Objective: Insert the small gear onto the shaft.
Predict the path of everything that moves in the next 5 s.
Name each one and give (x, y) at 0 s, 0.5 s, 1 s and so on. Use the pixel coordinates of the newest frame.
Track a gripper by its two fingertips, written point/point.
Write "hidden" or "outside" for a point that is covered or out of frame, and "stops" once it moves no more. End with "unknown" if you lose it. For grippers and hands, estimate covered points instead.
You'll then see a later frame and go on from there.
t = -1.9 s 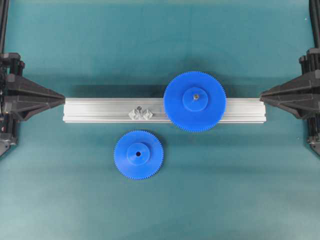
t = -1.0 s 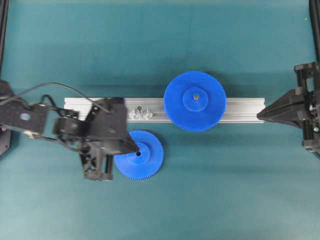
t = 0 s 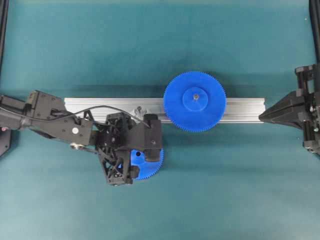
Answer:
small blue gear: (138, 155) (138, 155) (138, 155) (138, 155) (134, 153) (135, 146) (138, 107) (140, 108) stops
robot's left gripper: (142, 141)/(143, 174) (140, 138)/(142, 170) (142, 137)/(144, 169) (143, 141)/(145, 168) (141, 142)/(142, 166) (142, 126)/(142, 154) (145, 89)/(146, 116) (147, 94)/(148, 120) (140, 97)/(141, 122) (134, 96)/(136, 122) (138, 96)/(140, 121)
robot's right gripper: (260, 117)/(260, 116) (266, 117)/(266, 116) (266, 117)/(266, 116) (266, 117)/(266, 116) (268, 115)/(268, 113) (269, 113)/(269, 111) (271, 112)/(271, 111) stops

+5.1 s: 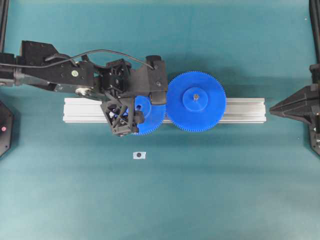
robot's left gripper: (139, 96)/(142, 121) (140, 94)/(147, 126) (134, 83)/(143, 116) (117, 96)/(130, 123) (120, 118)/(133, 144) (132, 119)/(144, 146) (151, 119)/(156, 150) (128, 106)/(126, 142) (52, 86)/(45, 120) (45, 96)/(41, 129) (47, 102)/(44, 136)
robot's right gripper: (270, 110)/(270, 109) (269, 110)/(269, 109) (269, 110)/(269, 109) (269, 110)/(269, 109) (268, 109)/(268, 108) (270, 109)/(270, 108) (272, 107)/(272, 106) (279, 98)/(279, 97) (291, 96)/(291, 94) (280, 109)/(280, 108) (273, 116)/(273, 115)

